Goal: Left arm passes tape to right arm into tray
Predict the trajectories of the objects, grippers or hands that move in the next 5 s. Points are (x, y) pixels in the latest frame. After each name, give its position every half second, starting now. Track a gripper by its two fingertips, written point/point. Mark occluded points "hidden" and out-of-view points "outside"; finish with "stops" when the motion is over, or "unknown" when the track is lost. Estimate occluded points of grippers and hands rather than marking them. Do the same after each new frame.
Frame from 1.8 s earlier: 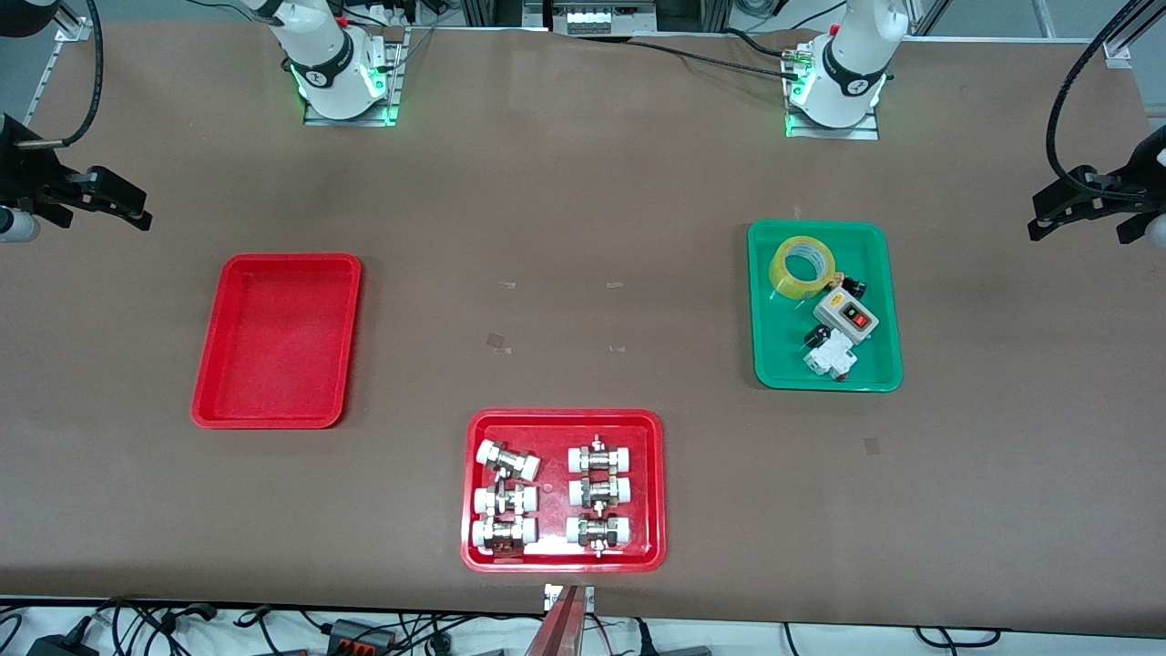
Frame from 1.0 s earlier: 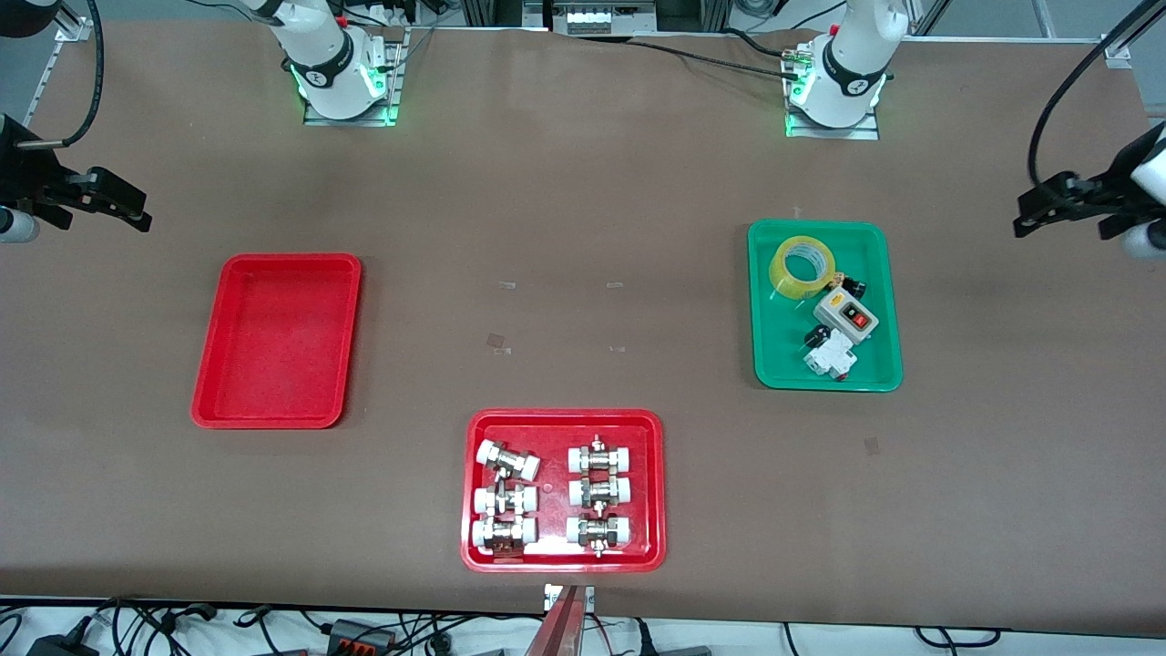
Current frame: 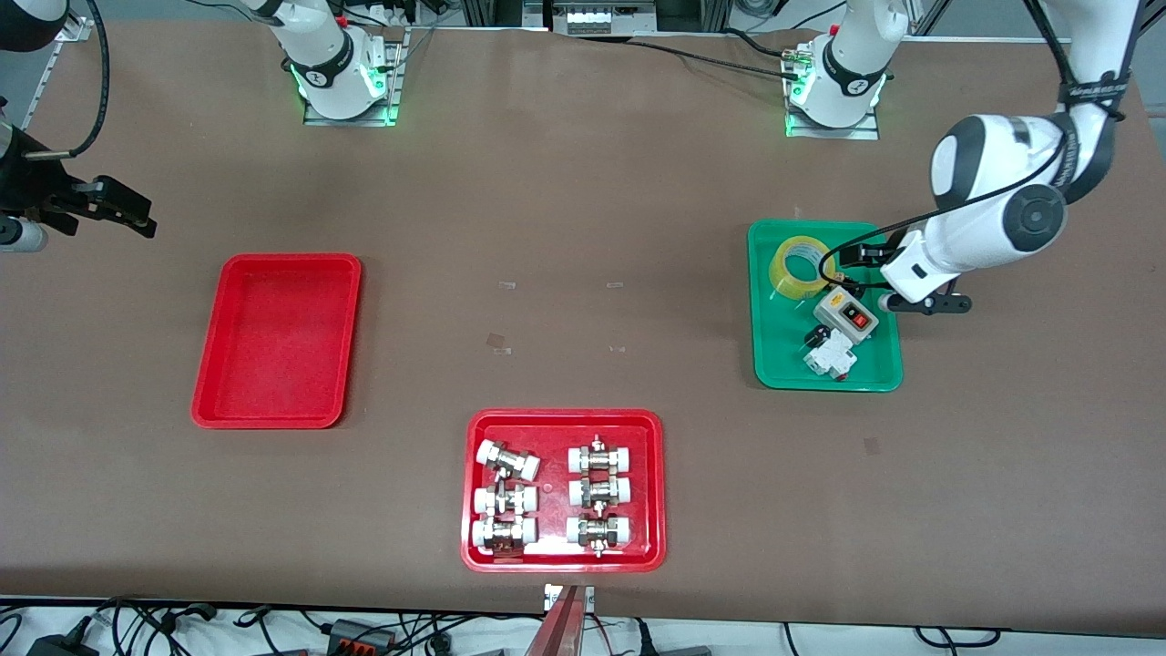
yellow tape roll: (802, 266) (802, 266) (802, 266) (802, 266) (791, 267) (718, 262) (619, 243) (575, 233) (570, 237) stops
robot's left gripper: (846, 263)/(896, 263) (814, 266)/(861, 265) (811, 263)/(840, 261) (819, 263)/(829, 262) (829, 265)/(840, 265) (749, 255)/(760, 253) (626, 230)/(638, 228) (600, 222)/(612, 219) (593, 227)/(605, 224) stops
robot's right gripper: (76, 228)/(149, 231) (78, 231)/(150, 233) (81, 234)/(153, 236) (81, 234)/(153, 236) (88, 237)/(160, 239) (107, 245)/(178, 244) (175, 274)/(236, 269) (290, 279)/(326, 265) (394, 267)/(420, 234) (461, 274)/(487, 241) (508, 265)/(535, 232)

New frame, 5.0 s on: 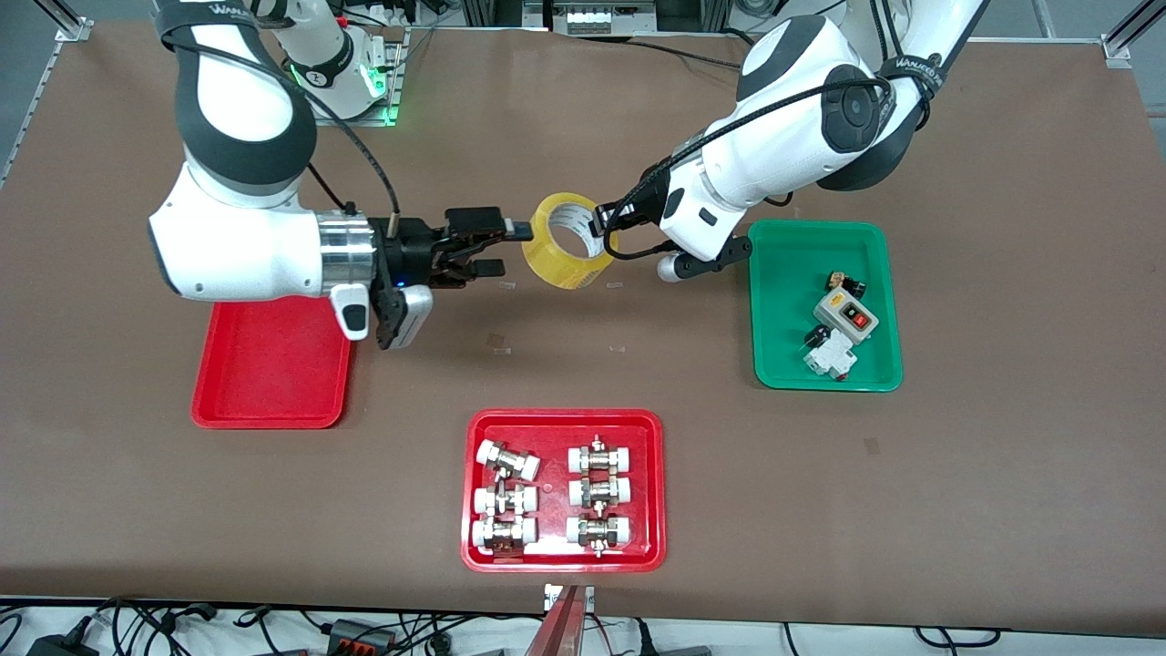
yellow tape roll: (568, 241) (568, 241) (568, 241) (568, 241) (568, 241) (566, 247) (563, 255) (554, 269) (474, 310) (368, 339) (296, 339)
robot's left gripper: (593, 230)/(604, 227) (593, 230)/(604, 227) (593, 230)/(604, 227) (593, 230)/(604, 227) (593, 230)/(604, 227) (581, 233)/(621, 222) (593, 234)/(645, 220) (675, 250)/(726, 230) (732, 261)/(785, 238) (848, 257)/(909, 237) (954, 222)/(1025, 214)
robot's right gripper: (505, 267)/(532, 233) (516, 265)/(544, 231) (528, 265)/(557, 232) (539, 261)/(558, 237) (542, 259)/(559, 239) (541, 264)/(557, 244) (539, 267)/(555, 246) (531, 285)/(546, 268) (453, 328)/(471, 315) (321, 354)/(344, 347) (264, 345)/(277, 346)

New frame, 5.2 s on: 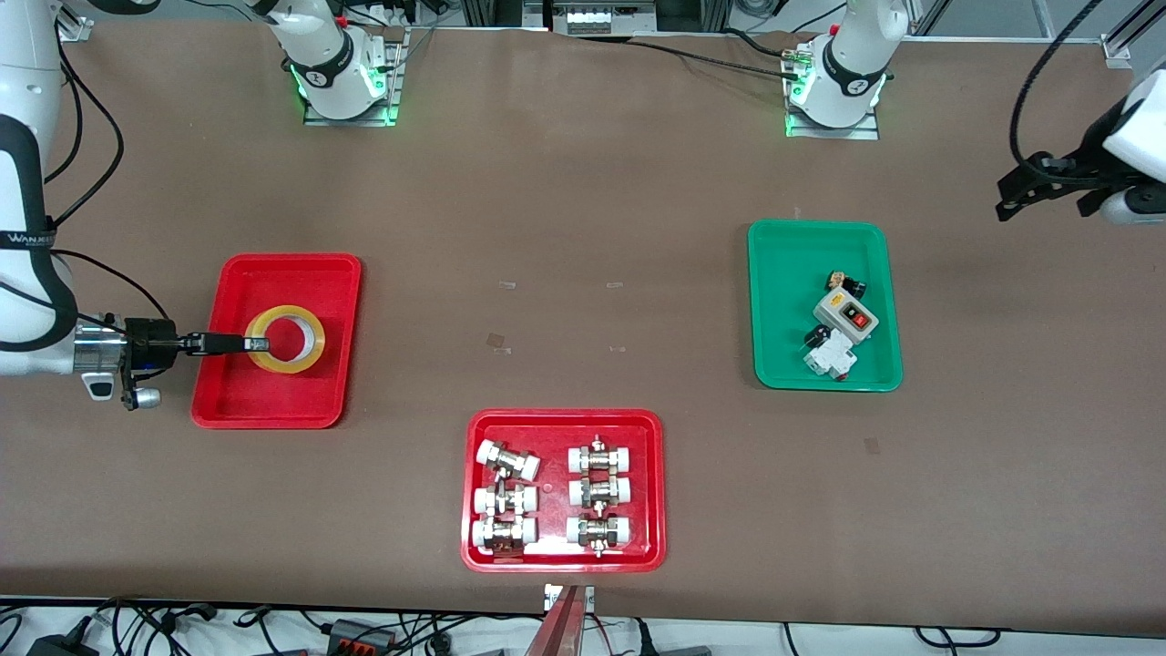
yellow tape roll: (286, 339) (286, 339) (288, 339) (272, 340) (261, 341) (265, 341) (275, 341) (280, 341) stops
robot's left gripper: (1001, 214)/(1076, 210) (1011, 211)/(1088, 208) (1053, 190)/(1139, 185) (1053, 216)/(1139, 212) (1041, 217)/(1127, 215) (1038, 216)/(1122, 214) (1035, 217)/(1118, 215) (1035, 217)/(1118, 215) (1036, 209)/(1120, 207) stops
robot's right gripper: (259, 345)/(267, 344) (261, 346)/(268, 343) (263, 346)/(270, 342) (252, 346)/(262, 341) (235, 351)/(252, 342) (240, 352)/(256, 344) (256, 350)/(269, 342) (258, 357)/(273, 346) (251, 368)/(275, 352) (212, 371)/(244, 350) (176, 376)/(224, 363)

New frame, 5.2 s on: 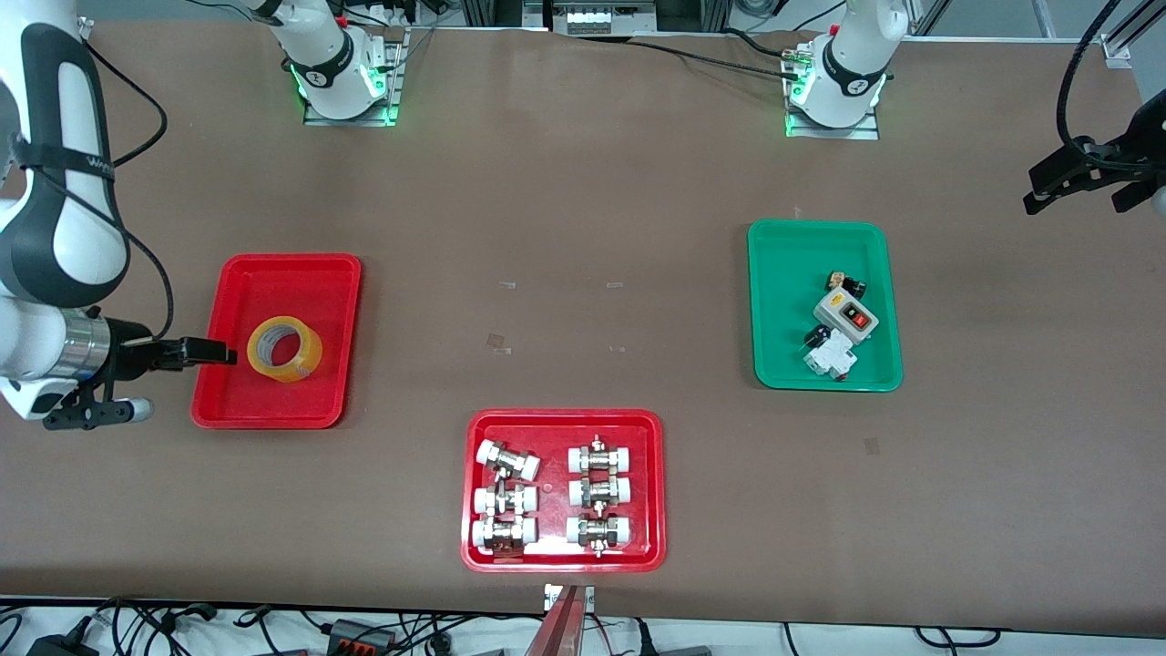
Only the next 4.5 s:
robot's right gripper: (181, 364)/(231, 358) (132, 323)/(192, 325) (60, 323)/(132, 327) (29, 318)/(106, 323) (63, 271)/(135, 276) (74, 252)/(145, 255) (71, 247)/(143, 249) (66, 241)/(138, 245) stops

